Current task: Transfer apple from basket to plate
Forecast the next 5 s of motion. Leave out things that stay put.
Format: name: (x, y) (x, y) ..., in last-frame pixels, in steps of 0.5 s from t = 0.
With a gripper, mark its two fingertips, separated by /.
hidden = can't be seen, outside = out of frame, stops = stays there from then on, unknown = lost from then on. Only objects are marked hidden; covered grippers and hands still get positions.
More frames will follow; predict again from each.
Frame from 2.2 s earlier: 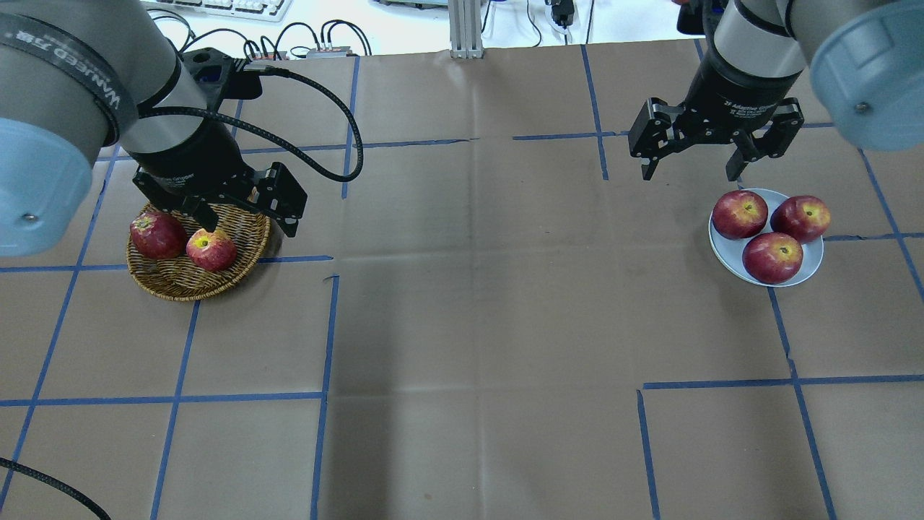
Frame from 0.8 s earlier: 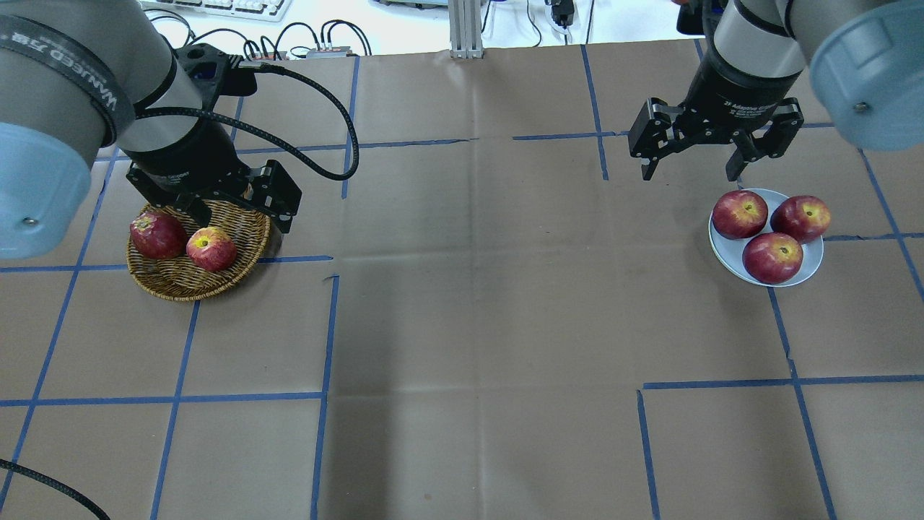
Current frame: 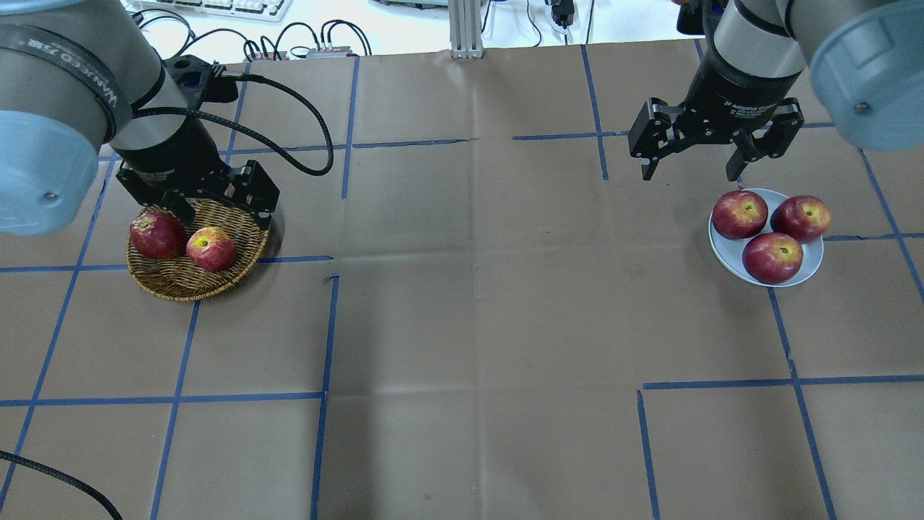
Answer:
red-yellow apple: (212, 248) (212, 248) (212, 248) (212, 248) (212, 249) (212, 250) (211, 250) (210, 251) (209, 251) (216, 239) (293, 232)
robot's left gripper: (195, 219)/(264, 223) (160, 211)/(217, 214) (160, 222)/(213, 221) (168, 239)/(219, 232) (175, 248)/(225, 238) (178, 252)/(229, 242) (182, 252)/(231, 242) (187, 252)/(234, 243) (192, 252)/(231, 245) (198, 241)/(234, 234) (271, 236)/(307, 225)

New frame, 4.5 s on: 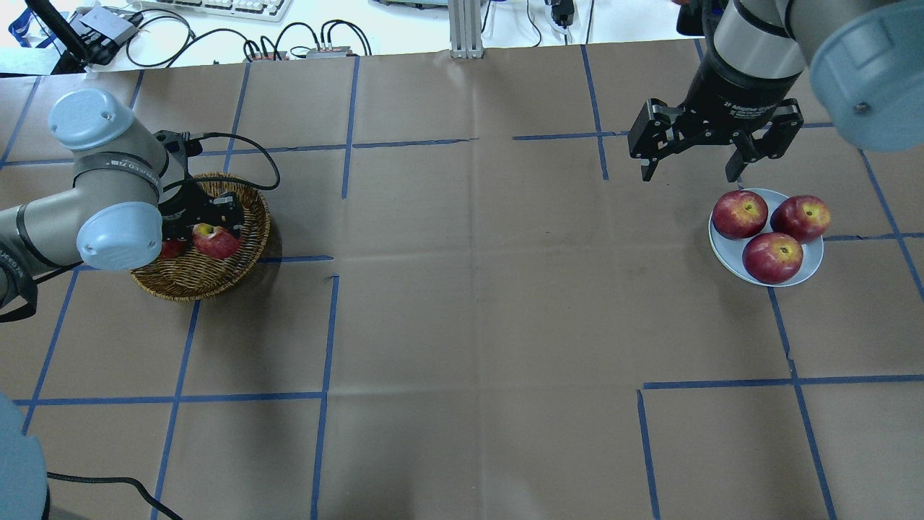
red-yellow apple: (217, 238) (300, 232) (391, 230) (464, 231) (478, 238) stops
robot's left gripper: (201, 240)/(237, 232) (279, 237)/(316, 225) (376, 238)/(411, 225) (448, 235)/(481, 223) (458, 243)/(490, 232) (457, 246)/(495, 233) (427, 222)/(479, 208) (305, 201)/(371, 197) (209, 202)/(278, 210) (197, 200)/(269, 207) (201, 206)/(275, 207)
robot's right gripper: (648, 174)/(726, 175) (649, 174)/(726, 175) (649, 174)/(726, 175) (649, 174)/(726, 175) (649, 174)/(726, 175) (648, 174)/(726, 175) (648, 174)/(726, 175) (648, 174)/(726, 175) (597, 170)/(671, 172) (470, 171)/(535, 175) (449, 191)/(506, 194)

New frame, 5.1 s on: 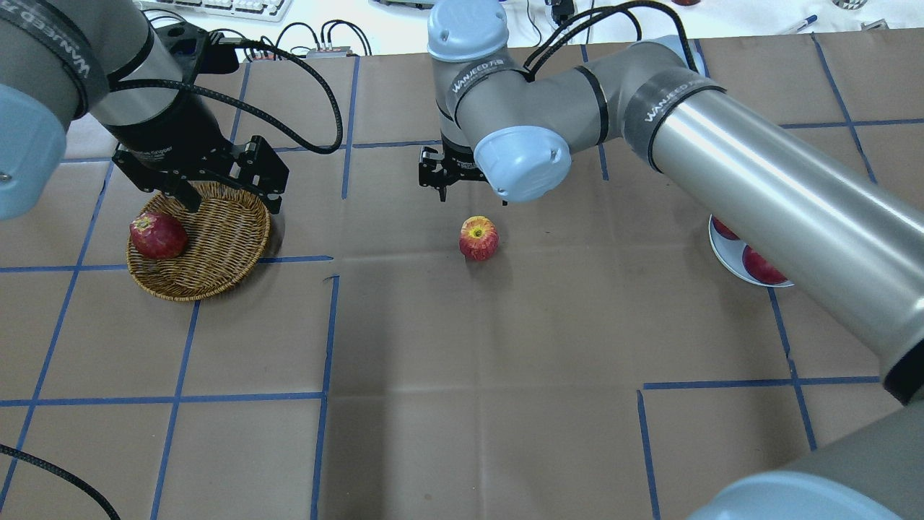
red-yellow apple: (478, 238) (478, 239) (478, 240) (478, 241) (478, 229) (529, 189) (657, 183) (762, 190) (790, 199) (795, 204) (794, 214)
robot's left gripper: (202, 206)/(275, 207) (201, 206)/(275, 208) (204, 207)/(277, 209) (204, 207)/(277, 209) (204, 207)/(277, 209) (203, 206)/(276, 208) (202, 206)/(275, 208) (199, 212)/(274, 215) (203, 228)/(277, 230) stops
robot's right gripper: (449, 195)/(505, 199) (455, 219)/(507, 222) (456, 236)/(505, 238) (459, 240)/(504, 241) (467, 231)/(496, 232) (499, 192)/(531, 192) (639, 176)/(674, 171) (754, 199)/(786, 191) (766, 201)/(796, 192) (775, 205)/(805, 196) (775, 209)/(805, 200)

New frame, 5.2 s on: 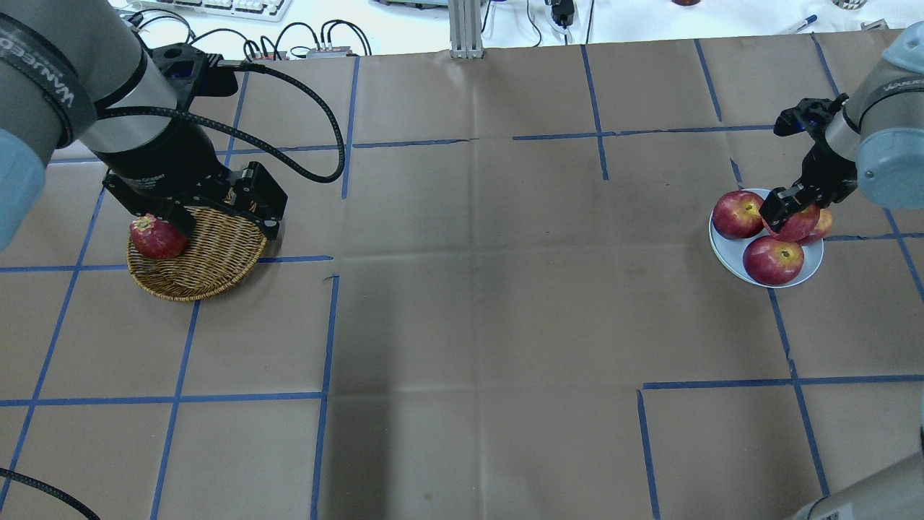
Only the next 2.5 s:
robot's right gripper: (773, 224)/(802, 215) (772, 230)/(813, 218) (786, 208)/(838, 190) (784, 164)/(841, 146) (717, 143)/(784, 129) (644, 164)/(718, 158)

